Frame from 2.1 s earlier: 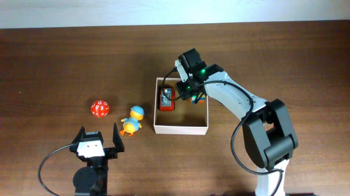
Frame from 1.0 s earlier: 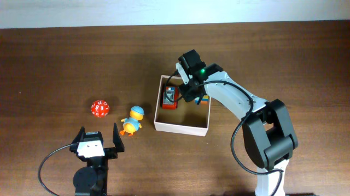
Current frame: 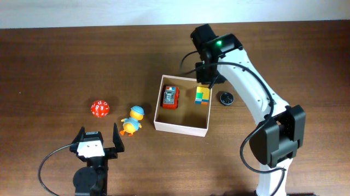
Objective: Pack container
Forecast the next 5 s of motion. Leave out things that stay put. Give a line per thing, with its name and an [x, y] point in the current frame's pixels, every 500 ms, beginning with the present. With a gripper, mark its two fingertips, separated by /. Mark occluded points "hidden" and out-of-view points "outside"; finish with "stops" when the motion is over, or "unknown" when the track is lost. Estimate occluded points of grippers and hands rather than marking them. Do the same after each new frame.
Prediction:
multicoloured puzzle cube: [202, 95] [202, 95] [202, 95] [200, 94] [199, 93] [197, 92] stops
robot's right gripper: [208, 80]/[215, 80] [221, 82]/[227, 83] [215, 82]/[222, 82] [211, 79]/[217, 79] [209, 77]/[215, 77] [206, 77]/[220, 76] [218, 83]/[235, 83] [217, 98]/[235, 98] [217, 97]/[233, 97] [219, 99]/[232, 99] [220, 100]/[231, 100]

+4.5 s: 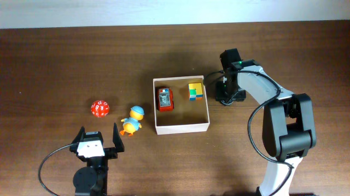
small black round cap: [226, 99] [227, 92] [227, 86] hidden hidden hidden hidden hidden hidden hidden hidden
robot's right gripper: [219, 99]/[232, 99] [220, 100]/[231, 100] [220, 96]/[232, 96] [212, 70]/[223, 68] [188, 74]/[196, 71] [167, 90]/[176, 84] [170, 87]/[180, 83] [173, 92]/[183, 87] stops

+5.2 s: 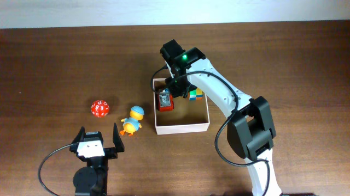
robot's left gripper: [84, 127]/[114, 125] [84, 127]/[114, 125] [84, 127]/[114, 125] [84, 127]/[114, 125] [84, 127]/[114, 125] [84, 127]/[114, 125] [84, 127]/[114, 125] [84, 127]/[114, 125] [82, 125]/[113, 122] [84, 105]/[117, 108] [111, 99]/[136, 104]
robot's right gripper: [174, 93]/[184, 89] [174, 94]/[184, 90] [173, 95]/[184, 90] [172, 95]/[184, 90] [171, 88]/[184, 83] [201, 61]/[223, 58] [240, 54]/[267, 59] [260, 57]/[287, 65] [278, 58]/[304, 69] stops

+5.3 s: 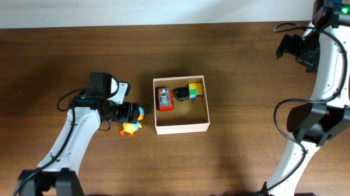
yellow and blue toy duck: [132, 120] [132, 120] [132, 120] [132, 120] [137, 95] [153, 74] [170, 74] [185, 80] [194, 86] [192, 94] [193, 101]
robot's left gripper: [115, 111]/[139, 114] [118, 122]/[137, 123] [120, 121]/[138, 123] [126, 123]/[131, 123] [131, 98]/[135, 99] [147, 74]/[149, 74] [186, 81]/[188, 81] [194, 77]/[196, 77] [191, 92]/[193, 92] [182, 95]/[184, 95] [190, 104]/[192, 104]

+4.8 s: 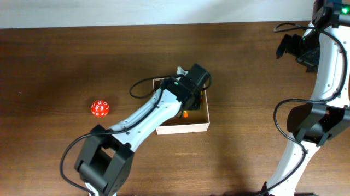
yellow and blue toy duck: [191, 99] [196, 106] [196, 108] stops
red many-sided die: [100, 108] [100, 108] [100, 108] [100, 108] hidden hidden [100, 108] [100, 108] [100, 108] [105, 103] [109, 98]
robot's left gripper: [186, 101]/[188, 101] [197, 106]/[199, 107] [191, 106]/[207, 108] [190, 105]/[208, 106] [159, 91]/[178, 90] [105, 101]/[127, 95] [88, 104]/[113, 95] [93, 110]/[117, 105] [94, 109]/[110, 106] [97, 108]/[106, 107] [103, 105]/[112, 103]

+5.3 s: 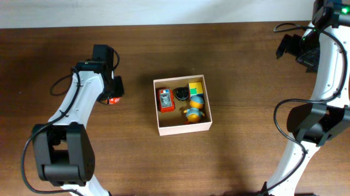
red many-sided die: [112, 95] [139, 78] [161, 93] [166, 107] [165, 110] [165, 109] [170, 116] [173, 121] stops
robot's left gripper: [109, 95]/[118, 93] [136, 77]/[143, 78] [157, 90]/[163, 93] [164, 102]/[170, 107] [161, 106]/[167, 111] [159, 104]/[169, 112] [159, 103]/[170, 112] [159, 101]/[171, 110] [154, 93]/[168, 104] [105, 72]/[131, 78] [97, 72]/[124, 77]

